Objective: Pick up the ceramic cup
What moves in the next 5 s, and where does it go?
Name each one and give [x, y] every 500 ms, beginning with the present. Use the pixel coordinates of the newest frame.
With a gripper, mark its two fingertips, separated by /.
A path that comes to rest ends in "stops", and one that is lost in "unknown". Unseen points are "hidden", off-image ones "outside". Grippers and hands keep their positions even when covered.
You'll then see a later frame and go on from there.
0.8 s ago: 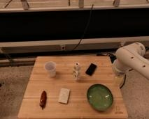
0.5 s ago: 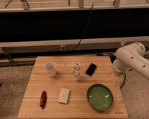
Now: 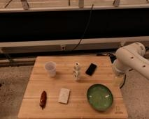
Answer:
robot's right gripper: [115, 87]/[110, 70] [115, 87]/[110, 70] [113, 85]/[108, 69] [106, 81]/[100, 65] [99, 76]/[91, 62] [92, 74]/[83, 60] [86, 73]/[76, 61] [82, 73]/[72, 61] [76, 72]/[65, 62] [72, 72]/[60, 62] [69, 73]/[57, 64]

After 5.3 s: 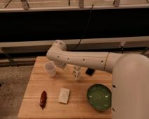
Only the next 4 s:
translucent white cup: [51, 69] [51, 69] [51, 69] [51, 69] [51, 69] [52, 70] [53, 71] [55, 71] [54, 70]
robot's right gripper: [68, 74]/[56, 66] [66, 77]/[54, 69] [65, 77]/[53, 70] [65, 77]/[52, 70] [64, 77]/[53, 71] [61, 76]/[55, 73] [59, 74]/[57, 74] [59, 72]/[58, 71] [59, 70]/[57, 70]

